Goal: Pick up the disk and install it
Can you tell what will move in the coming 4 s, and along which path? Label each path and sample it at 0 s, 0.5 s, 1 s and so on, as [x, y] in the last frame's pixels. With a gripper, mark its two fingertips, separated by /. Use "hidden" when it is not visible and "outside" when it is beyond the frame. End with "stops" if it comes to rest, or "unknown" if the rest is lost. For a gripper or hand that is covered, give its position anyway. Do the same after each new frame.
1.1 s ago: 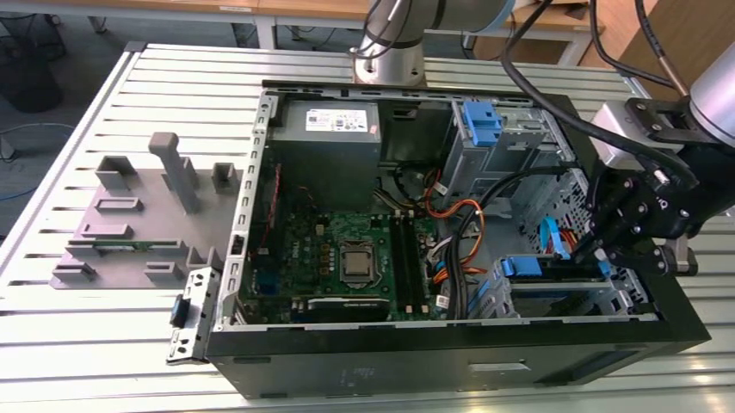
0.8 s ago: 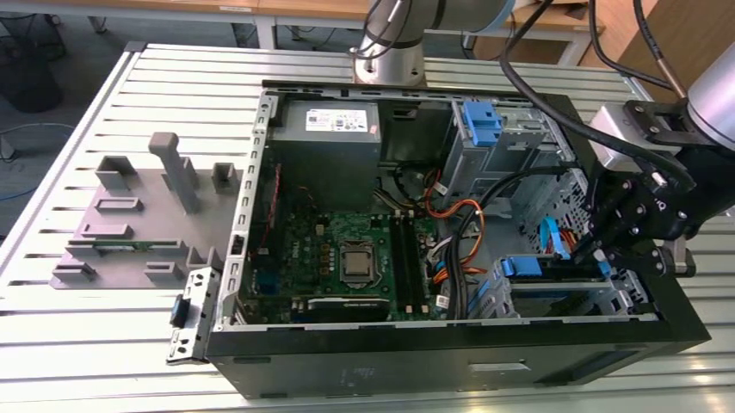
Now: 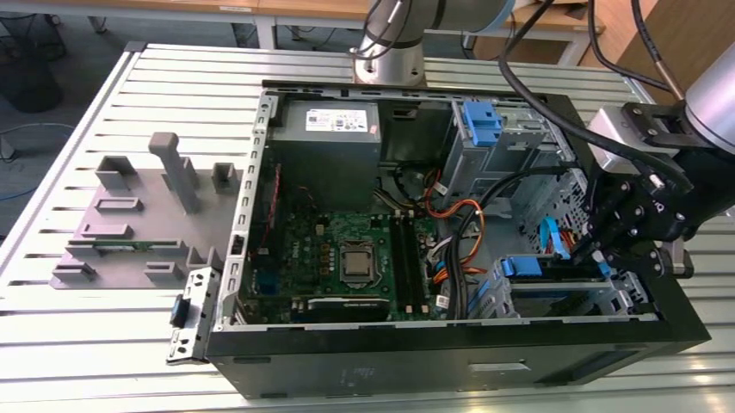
gripper: [578, 259]/[580, 264] [577, 260]/[579, 265] [577, 260]/[579, 266] [575, 254]/[581, 271] [577, 252]/[584, 269] [583, 245]/[590, 262] [585, 240]/[592, 257] [585, 238]/[592, 256] [582, 234]/[589, 251]

